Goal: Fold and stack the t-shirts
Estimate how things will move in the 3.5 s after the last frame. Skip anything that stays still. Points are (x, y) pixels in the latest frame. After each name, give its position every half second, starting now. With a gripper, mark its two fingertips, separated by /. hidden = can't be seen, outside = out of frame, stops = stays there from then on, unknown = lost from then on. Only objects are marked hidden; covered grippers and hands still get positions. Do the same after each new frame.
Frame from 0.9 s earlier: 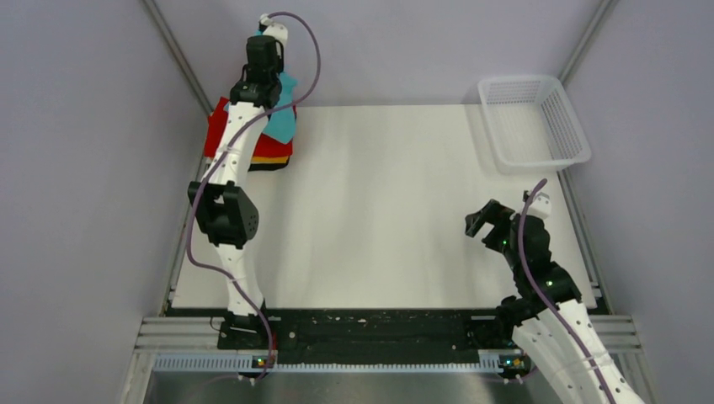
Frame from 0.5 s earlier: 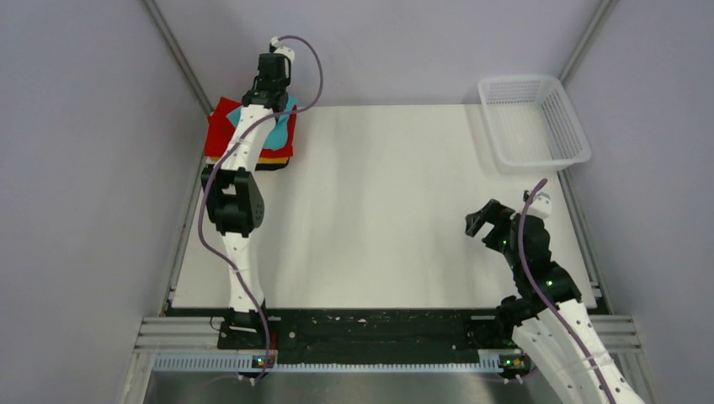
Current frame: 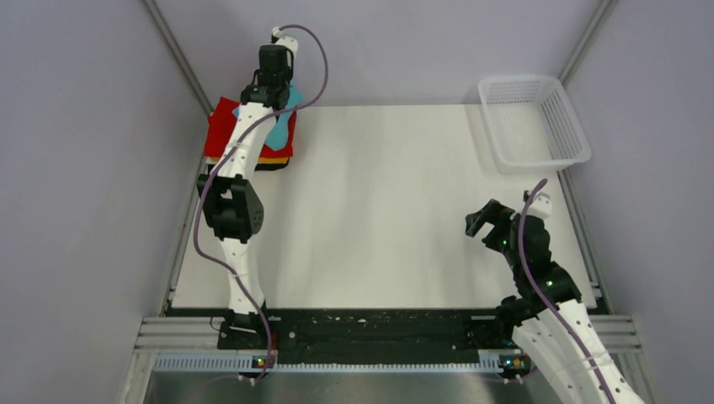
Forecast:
teal t-shirt: (271, 117) (293, 105) (286, 113) (271, 119) (265, 121) stops
robot's left gripper: (269, 87)/(272, 87) (277, 79)/(280, 79) (270, 88)/(272, 89) (241, 100)/(244, 100) (212, 108)/(241, 107) (208, 112)/(237, 106) (247, 117)/(282, 108) (258, 231)/(287, 216)

